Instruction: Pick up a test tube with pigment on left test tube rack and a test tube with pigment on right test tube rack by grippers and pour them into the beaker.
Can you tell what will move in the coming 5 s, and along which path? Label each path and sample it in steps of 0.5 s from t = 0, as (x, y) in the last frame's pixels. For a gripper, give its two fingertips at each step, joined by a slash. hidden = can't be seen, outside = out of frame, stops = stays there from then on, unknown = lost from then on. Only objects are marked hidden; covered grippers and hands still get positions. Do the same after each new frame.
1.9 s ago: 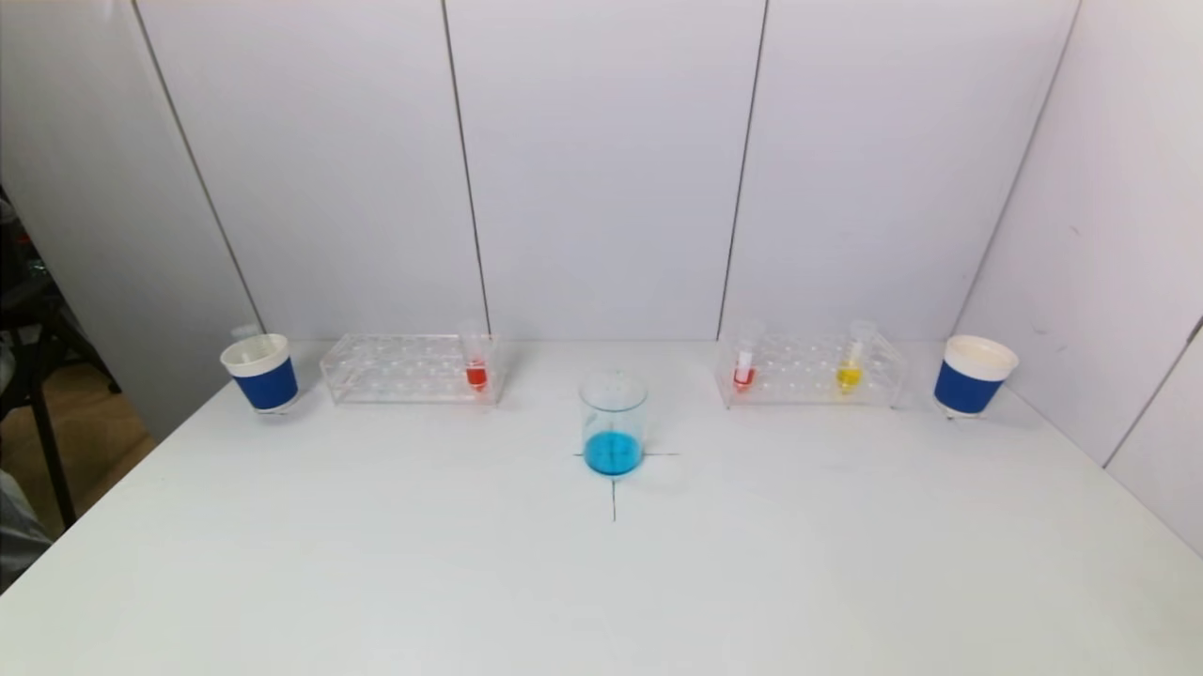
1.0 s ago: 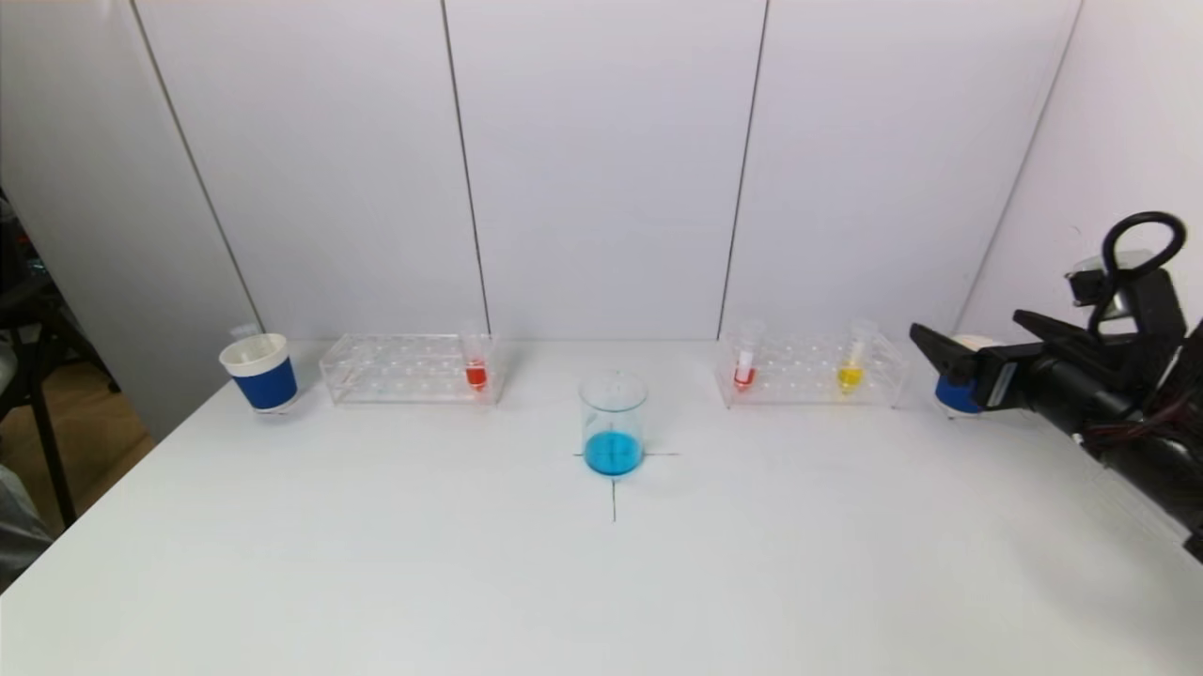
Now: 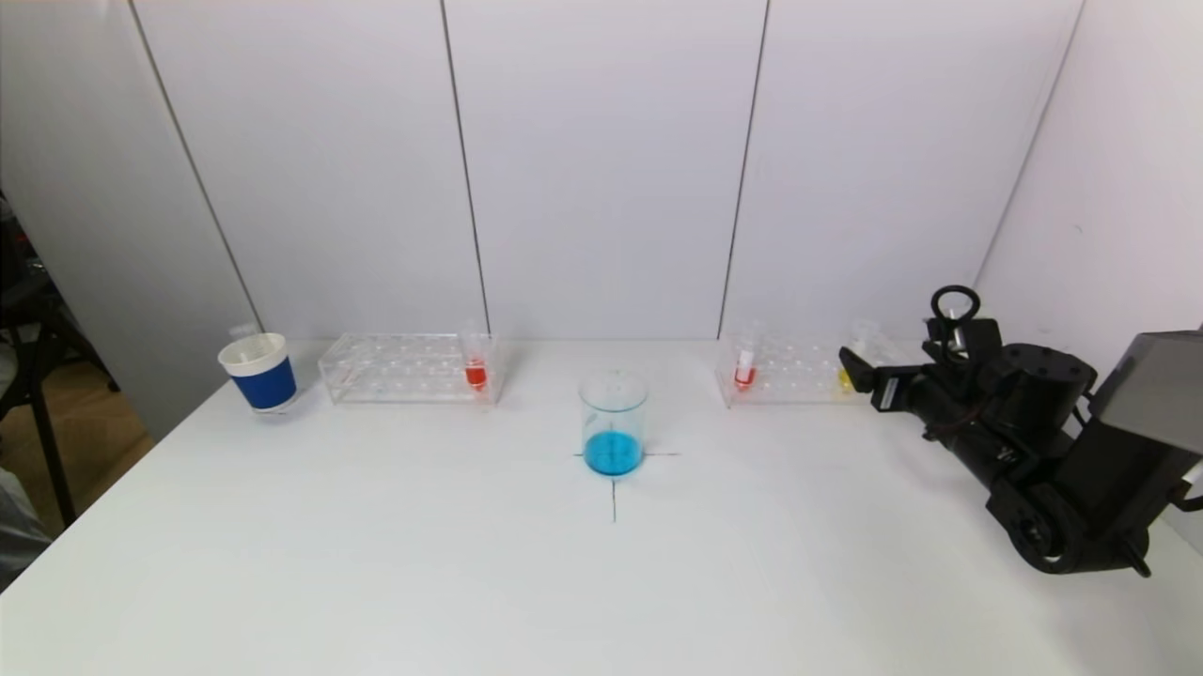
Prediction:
robot's right gripper: (854, 344)/(933, 344) (849, 338)/(925, 339) (841, 325)/(915, 327) (835, 321)/(908, 322) (830, 326)/(902, 327) (828, 330)/(899, 330) (829, 328)/(899, 329) (828, 329)/(898, 330) (833, 332)/(889, 332) (851, 332)/(870, 332) (851, 330)/(871, 331)

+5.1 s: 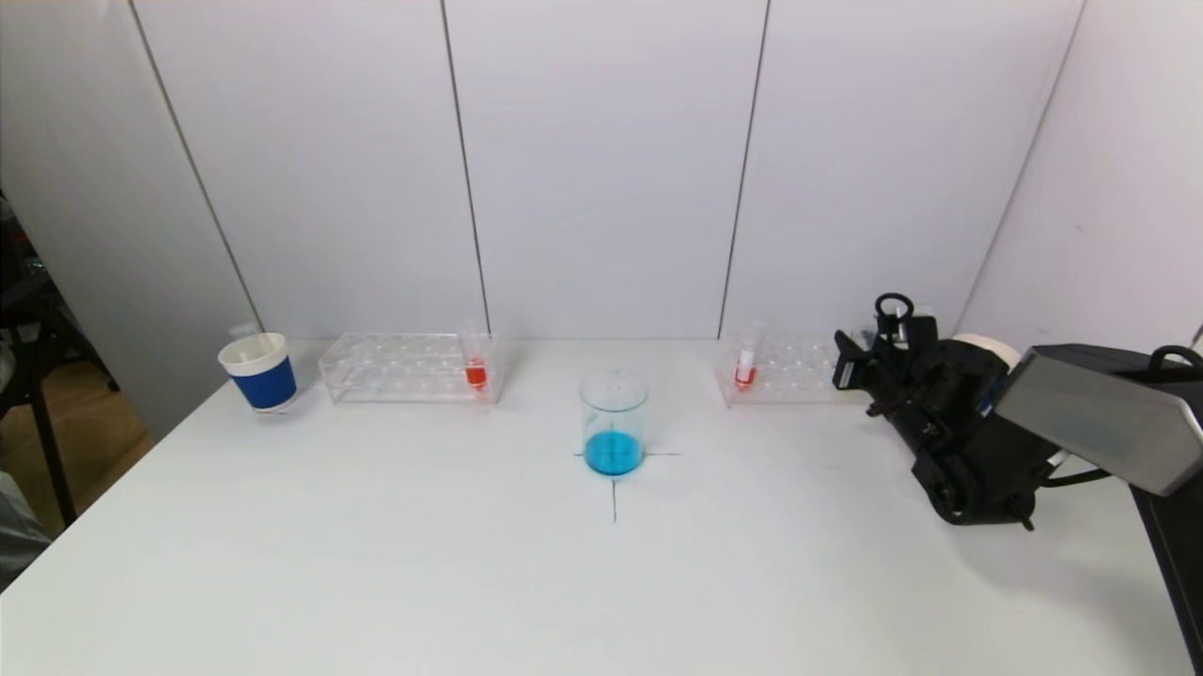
test tube with yellow pigment: (855, 359) (862, 342) (869, 325) (882, 298) (866, 243) (820, 179) (768, 197) (736, 226) (688, 259) (649, 277) (640, 291)
robot's right gripper: (851, 329)/(871, 329) (854, 321)/(874, 321) (859, 303)/(879, 303) (873, 271)/(895, 271) (871, 205)/(894, 203) (801, 150)/(824, 142) (743, 173)/(762, 158) (710, 210)/(724, 191) (660, 250)/(671, 229) (616, 268)/(625, 245) (609, 282)/(615, 260)

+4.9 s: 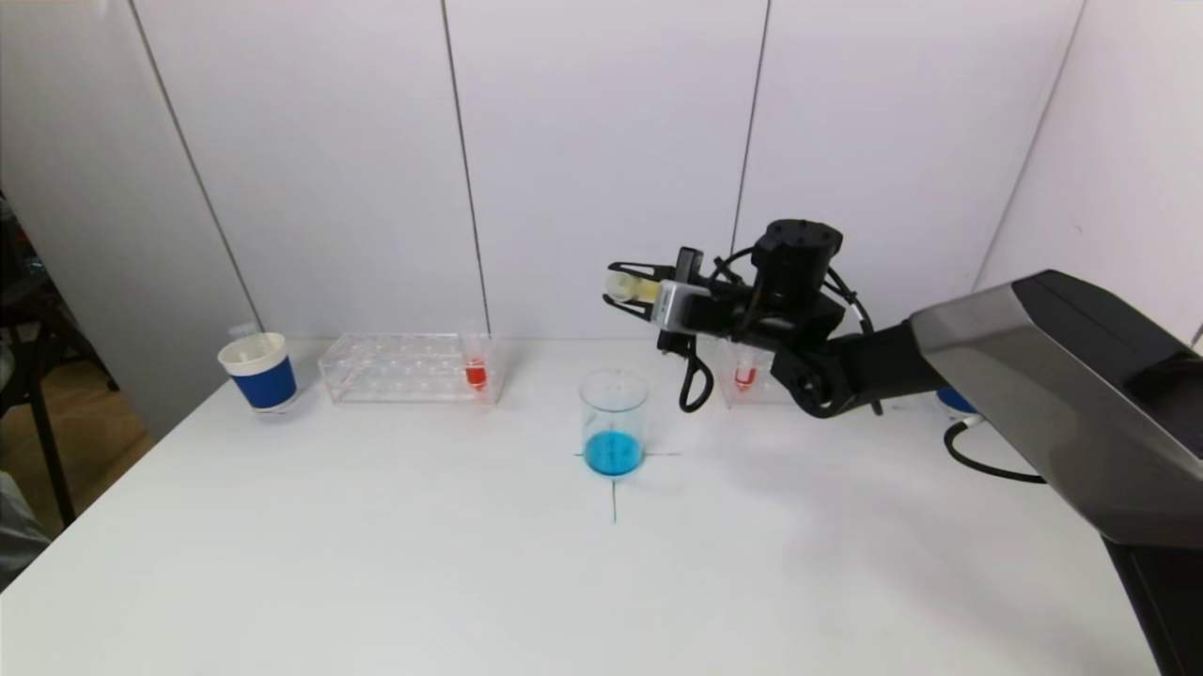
robot's right gripper: (608, 281)/(615, 258) (619, 301)/(623, 279) (622, 302)/(626, 280) (616, 295)/(619, 273) (613, 294)/(615, 272) (616, 300)/(618, 279) (619, 296)/(619, 276) (619, 293)/(617, 273) (620, 292)/(618, 273) (619, 286)/(616, 268) (617, 305)/(615, 285)

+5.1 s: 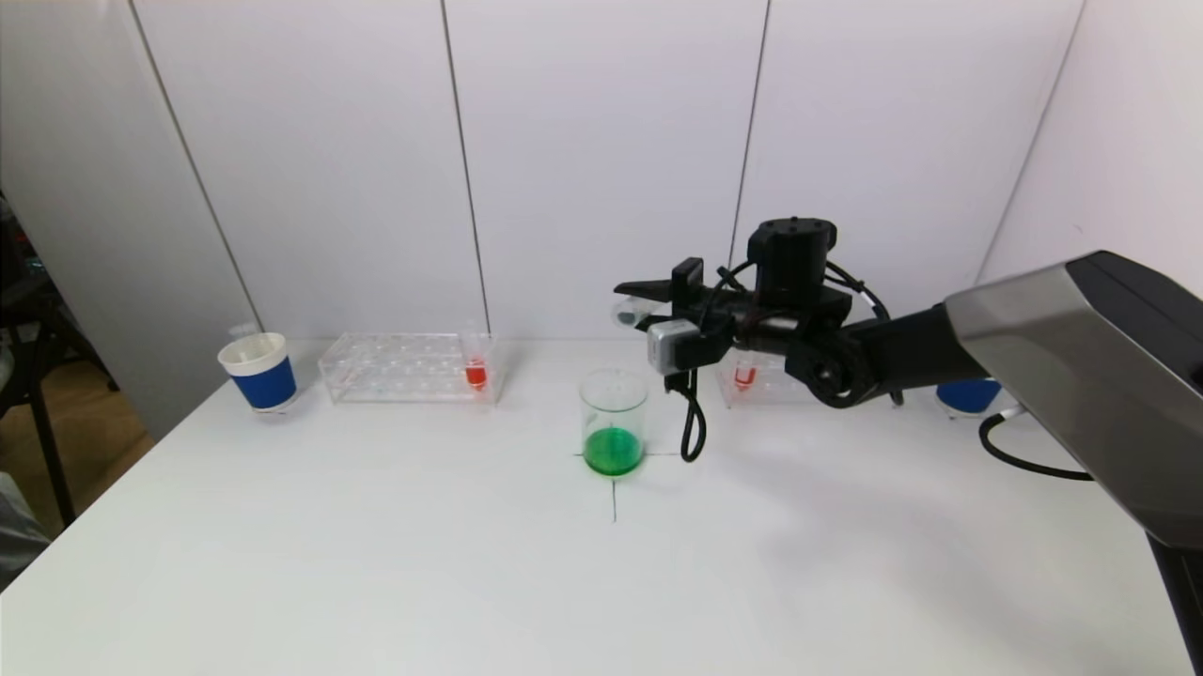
test tube with yellow pigment: (643, 304) (673, 261) (723, 205) (825, 196) (935, 194) (1002, 211) (1032, 245) (1016, 290) (998, 322) (988, 332) (980, 340)
robot's right gripper: (621, 302)/(620, 281) (649, 253)/(660, 233) (699, 186)/(718, 173) (808, 166)/(830, 158) (919, 163)/(944, 161) (1002, 176)/(1029, 175) (1024, 212)/(1050, 213) (1005, 261)/(1028, 263) (989, 288)/(1012, 290) (976, 300)/(998, 303) (976, 303)/(998, 305)

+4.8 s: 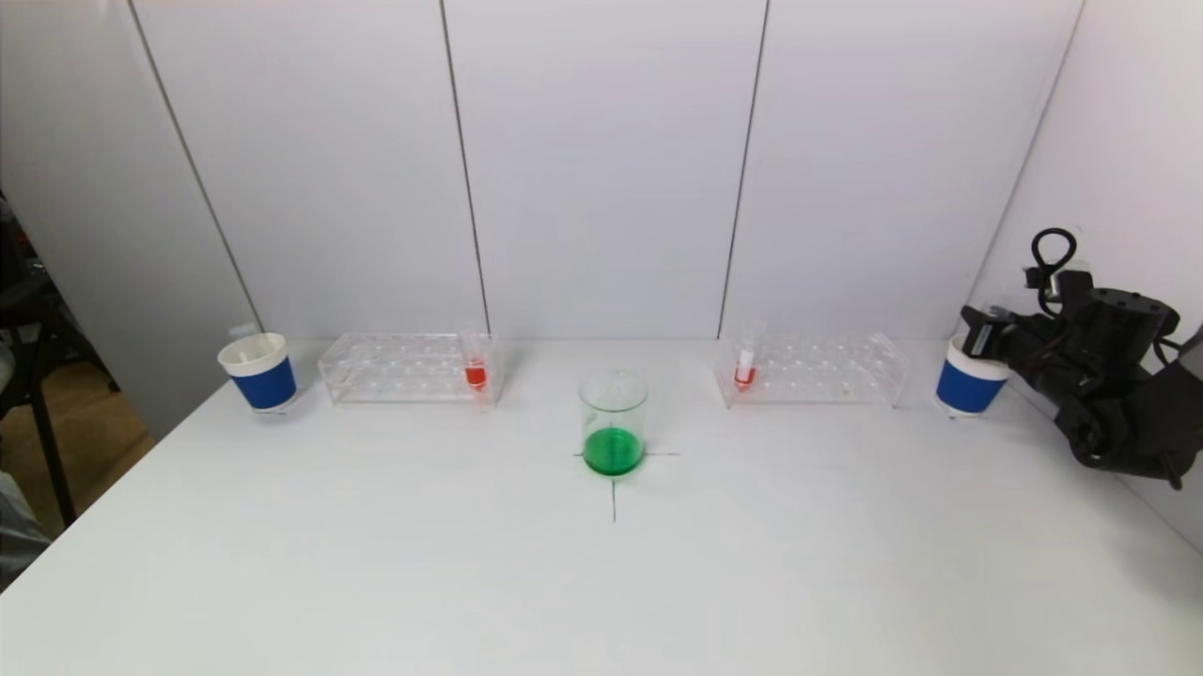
test tube with yellow pigment: (983, 336) (976, 346) (969, 356) stops
robot's right gripper: (974, 304)/(996, 306) (981, 302)/(1002, 304) (984, 302)/(1007, 305) (967, 299)/(1027, 305) (960, 294)/(1038, 302) (965, 286)/(1045, 294) (979, 270)/(1062, 277) (974, 283)/(1064, 287) (1011, 330)/(1117, 328) (1087, 428)/outside outside

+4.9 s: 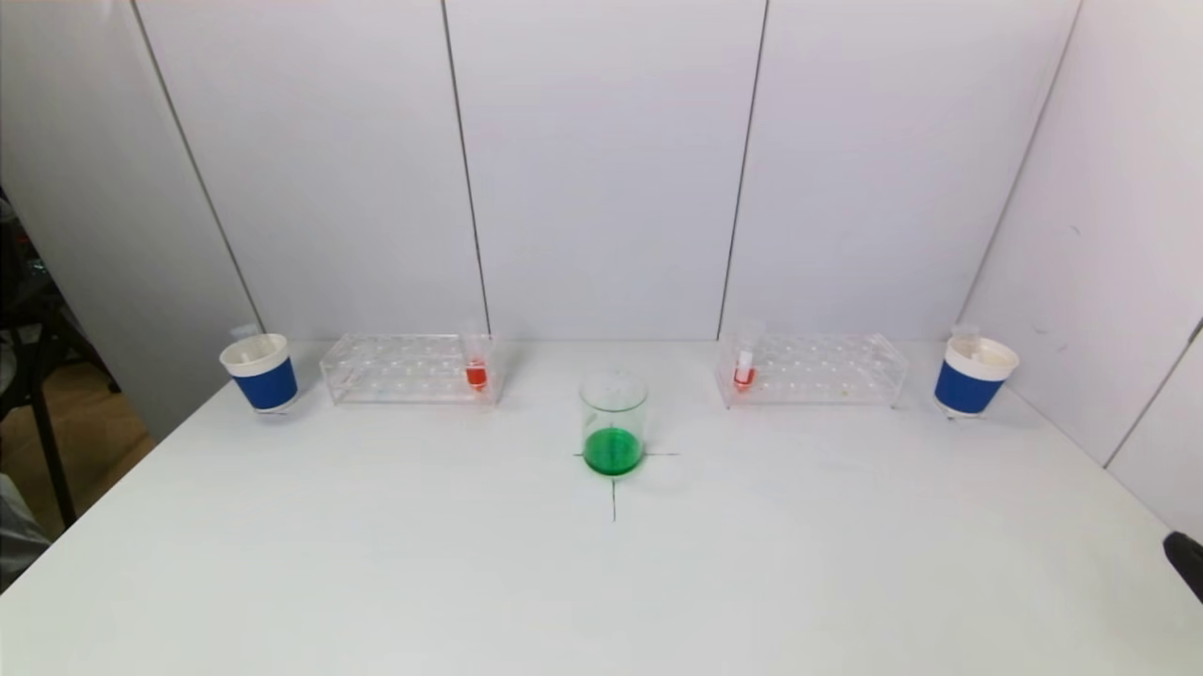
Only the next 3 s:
robot's right gripper: (1201, 517)/outside outside outside outside outside stops

